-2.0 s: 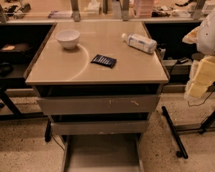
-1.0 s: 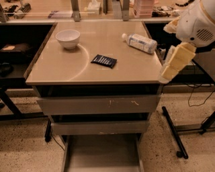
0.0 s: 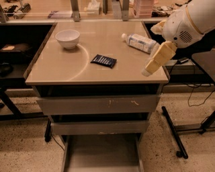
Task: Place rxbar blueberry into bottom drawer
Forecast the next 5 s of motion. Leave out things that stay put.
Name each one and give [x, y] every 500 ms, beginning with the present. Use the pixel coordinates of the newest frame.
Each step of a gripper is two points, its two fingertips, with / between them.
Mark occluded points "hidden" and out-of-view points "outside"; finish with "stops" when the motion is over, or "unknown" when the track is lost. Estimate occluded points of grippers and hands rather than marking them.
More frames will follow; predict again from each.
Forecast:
robot gripper with yellow fingers: [145, 73]/[152, 29] [139, 72]/[149, 33] [130, 68]/[142, 39] [122, 71]/[133, 40] [113, 73]/[125, 41] [110, 74]/[120, 42] [111, 72]/[119, 42] [109, 70]/[118, 45] [109, 71]/[118, 48] [106, 70]/[115, 50] [106, 69]/[112, 53]

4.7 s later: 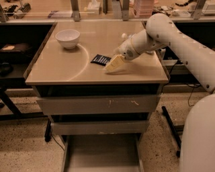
dark blue rxbar blueberry: [104, 61] [104, 61] [104, 61] [104, 61] [103, 60] [106, 65] [106, 70] [127, 88] [147, 105] [137, 116] [132, 118]
robot gripper with yellow fingers: [105, 70]/[114, 51] [106, 68]/[111, 54] [106, 66]/[110, 55] [107, 65]/[110, 56] [107, 64]/[110, 56] [110, 70]/[113, 60] [111, 78]/[114, 66] [130, 96]/[134, 83] [150, 114]/[154, 101] [139, 122]/[142, 111] [134, 124]/[138, 114]

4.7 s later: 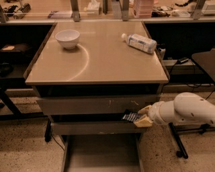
dark blue rxbar blueberry: [133, 117] [132, 119] [127, 130] [124, 142] [124, 145] [124, 148] [122, 149] [120, 152] [117, 157] stops
robot gripper with yellow fingers: [135, 123]/[138, 113] [134, 124]/[137, 114] [129, 136]/[132, 125] [125, 148]/[128, 137] [125, 150]/[128, 140] [125, 152]/[128, 142] [124, 154]/[126, 144] [121, 157]/[124, 147] [119, 162]/[121, 152] [117, 163]/[120, 154] [117, 163]/[120, 154]

